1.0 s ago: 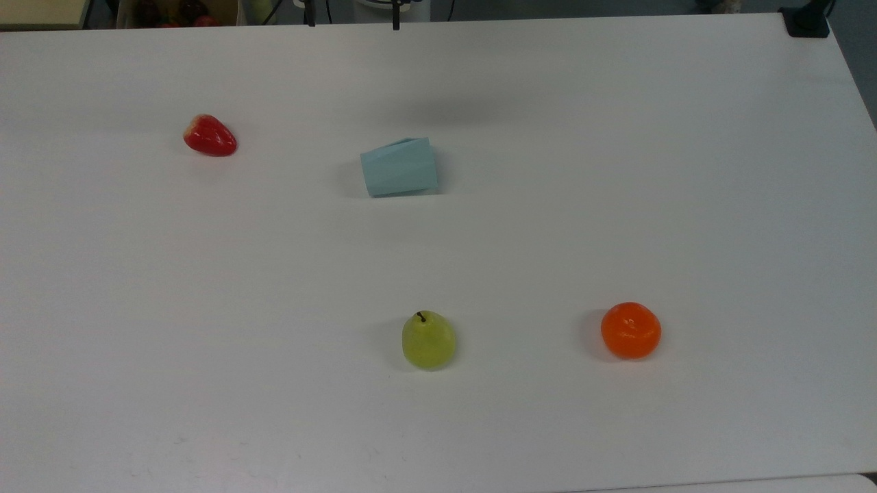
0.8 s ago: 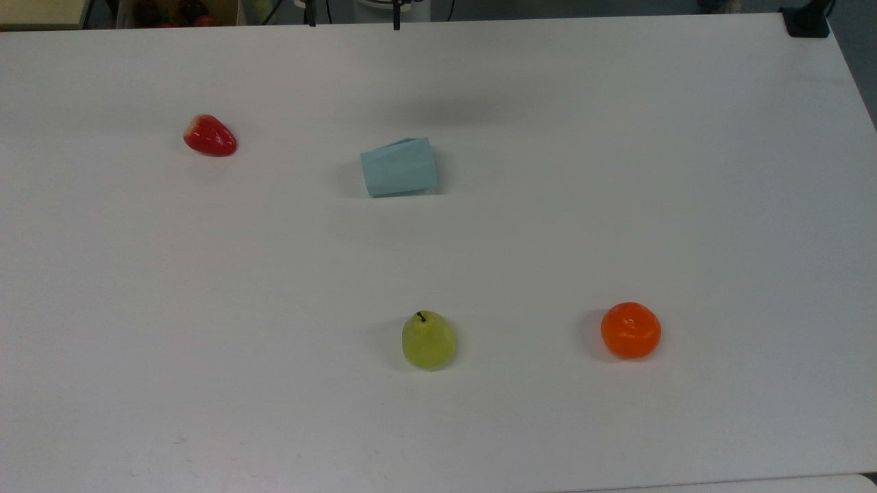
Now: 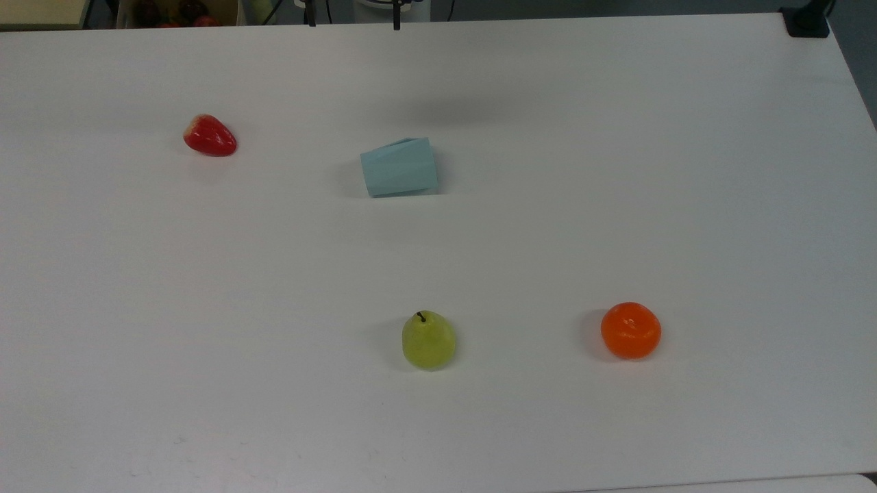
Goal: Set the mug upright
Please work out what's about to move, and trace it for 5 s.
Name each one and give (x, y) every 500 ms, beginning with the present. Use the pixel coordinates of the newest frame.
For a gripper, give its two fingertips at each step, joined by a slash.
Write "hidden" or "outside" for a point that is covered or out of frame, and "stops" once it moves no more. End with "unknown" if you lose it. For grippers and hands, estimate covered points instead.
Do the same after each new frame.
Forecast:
light blue faceted mug: (400, 167) (400, 167) (400, 167) (400, 167) (400, 167) (400, 167) (400, 167) (390, 165) (392, 161) (400, 152) (426, 121)
black two-finger gripper: (311, 25)/(396, 29) (326, 29)/(409, 31) (435, 29)/(512, 24) (467, 35)/(529, 42) (444, 73)/(489, 93) (423, 113)/(460, 135) (381, 136)/(416, 155) (384, 146)/(393, 151) (385, 146)/(390, 148) (389, 133)/(395, 136) (406, 102)/(411, 104)

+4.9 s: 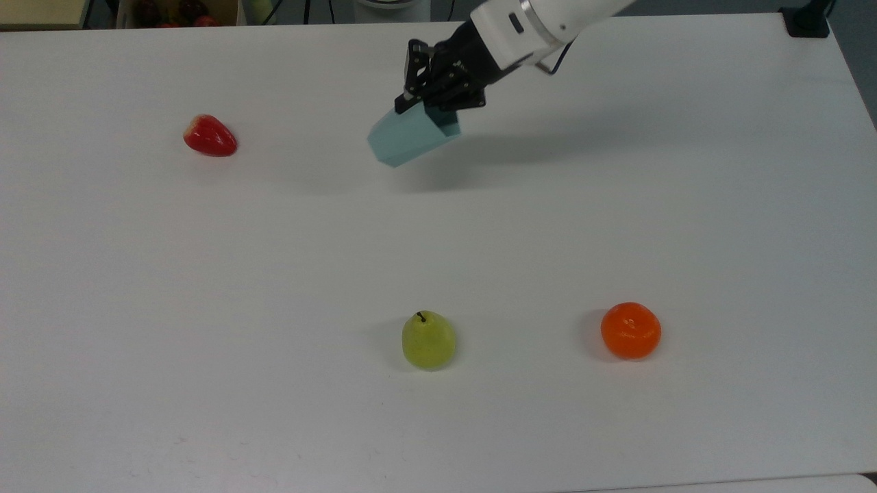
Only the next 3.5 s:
light blue faceted mug: (414, 130) (461, 96) (468, 102) (462, 145) (460, 173) (465, 185) stops
black two-finger gripper: (397, 108)/(403, 111) (431, 83)/(436, 83) (435, 102)/(440, 99) (433, 155)/(439, 151) (433, 187)/(439, 182) (439, 200)/(446, 194) (419, 208)/(470, 179) (385, 165)/(454, 143)

